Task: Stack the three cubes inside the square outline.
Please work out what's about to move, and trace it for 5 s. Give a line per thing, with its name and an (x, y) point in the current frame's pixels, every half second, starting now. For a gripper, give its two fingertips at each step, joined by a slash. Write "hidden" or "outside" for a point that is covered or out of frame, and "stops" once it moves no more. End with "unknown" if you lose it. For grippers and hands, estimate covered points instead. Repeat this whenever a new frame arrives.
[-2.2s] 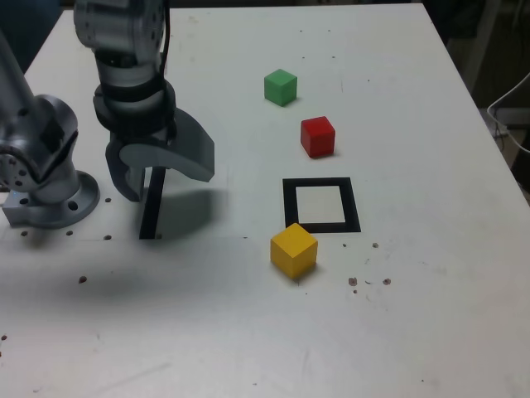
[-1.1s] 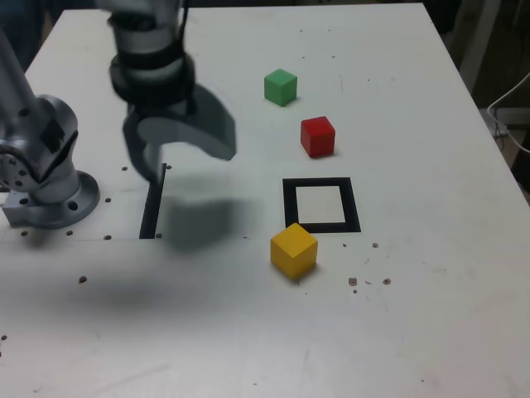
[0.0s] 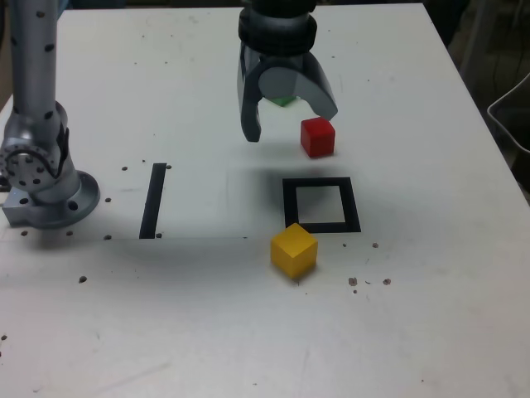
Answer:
red cube: (318, 137) (318, 137) (318, 137) (318, 137) (319, 136) (320, 133) (320, 127) (318, 147) (317, 165) (318, 180) (319, 191)
gripper: (327, 134)/(258, 131) (351, 136)/(286, 134) (353, 134)/(296, 133) (346, 143)/(296, 141) (340, 144)/(303, 143) (339, 137)/(312, 138) (333, 131)/(309, 132) (324, 149)/(299, 149) (335, 170)/(309, 171) (329, 188)/(304, 188) (331, 192)/(305, 192)

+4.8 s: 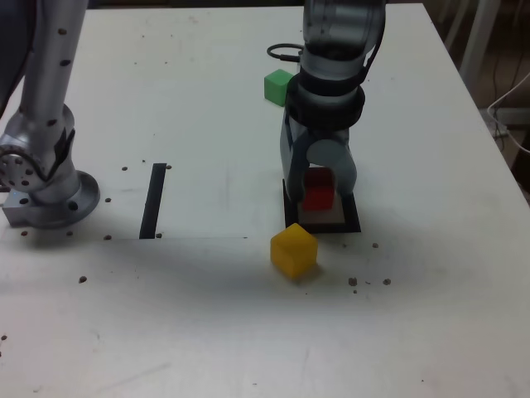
yellow cube: (294, 250) (294, 250) (294, 250) (294, 250) (294, 250) (294, 250) (294, 250) (292, 251) (285, 252) (277, 254) (259, 210)
gripper: (331, 191)/(306, 191) (344, 196)/(306, 196) (376, 193)/(308, 192) (362, 181)/(288, 180) (338, 200)/(258, 197) (322, 240)/(242, 236) (334, 255)/(259, 262) (325, 256)/(260, 262) (302, 263)/(255, 267) (294, 265)/(260, 268) (268, 218)/(237, 220)

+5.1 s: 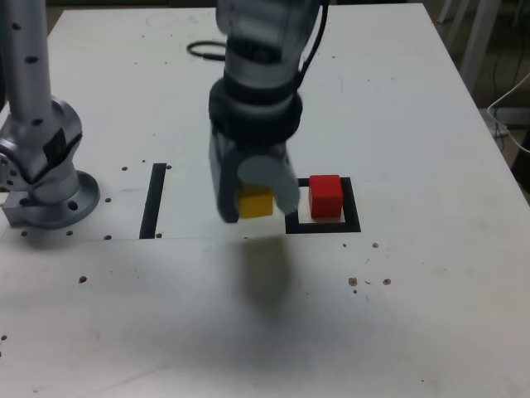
yellow cube: (254, 195) (298, 167) (320, 160) (320, 169) (322, 170) (328, 172) (332, 175) stops
gripper: (275, 207)/(243, 208) (327, 177)/(294, 177) (340, 178)/(308, 176) (337, 185)/(307, 184) (345, 186)/(310, 184) (357, 189)/(313, 187) (381, 188)/(308, 183) (367, 167)/(291, 162) (339, 96)/(267, 95) (309, 47)/(245, 50) (308, 49)/(249, 45)

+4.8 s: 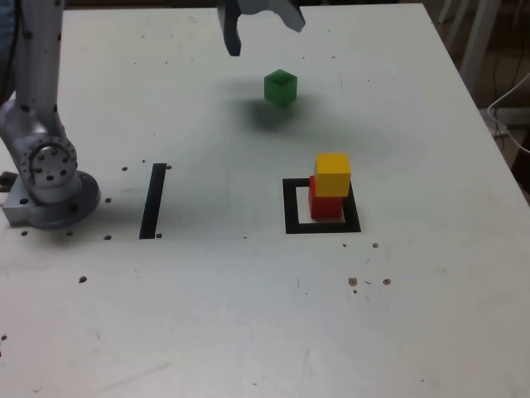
green cube: (281, 87) (281, 87) (281, 87) (281, 87) (280, 87) (274, 87) (270, 88) stops
gripper: (297, 46)/(238, 46) (312, 58)/(257, 41) (298, 89)/(250, 64) (302, 98)/(260, 75) (295, 92)/(267, 78) (287, 92)/(264, 80) (278, 93)/(261, 84) (277, 93)/(262, 84) (291, 64)/(275, 56) (311, 76)/(258, 47) (302, 80)/(251, 54)

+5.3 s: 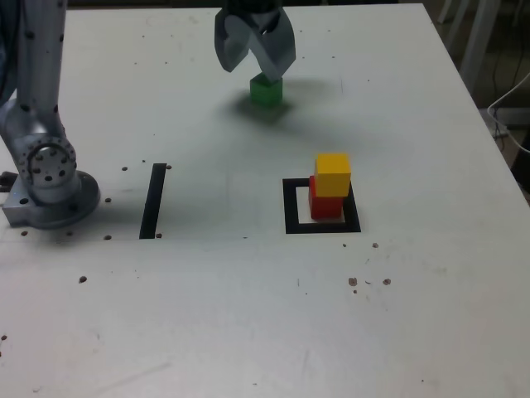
green cube: (267, 90) (267, 90) (267, 90) (267, 89) (267, 89) (268, 88) (269, 87) (285, 54) (285, 41) (295, 71) (306, 100)
gripper: (290, 91)/(241, 65) (283, 104)/(238, 78) (287, 102)/(244, 78) (285, 108)/(246, 83) (280, 100)/(258, 88) (267, 92)/(257, 87) (272, 86)/(266, 83) (286, 53)/(278, 50) (287, 39)/(279, 37) (293, 70)/(287, 69) (293, 101)/(287, 101)

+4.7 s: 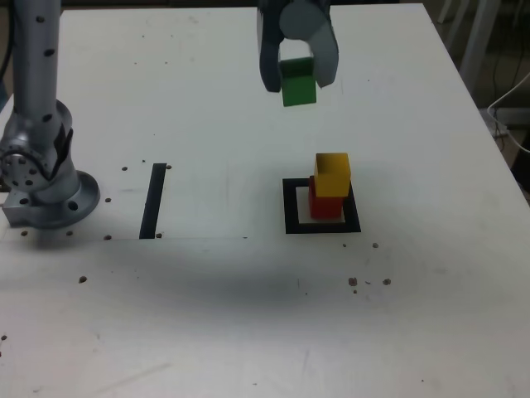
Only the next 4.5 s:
green cube: (298, 81) (311, 113) (320, 123) (330, 133) (331, 140) (331, 144) (336, 148) stops
gripper: (292, 82)/(286, 81) (304, 113)/(298, 112) (317, 128)/(310, 128) (328, 139)/(318, 138) (335, 137)/(319, 136) (344, 146)/(317, 144) (390, 146)/(313, 141) (386, 137)/(308, 132) (319, 103)/(236, 101) (224, 135)/(145, 124)

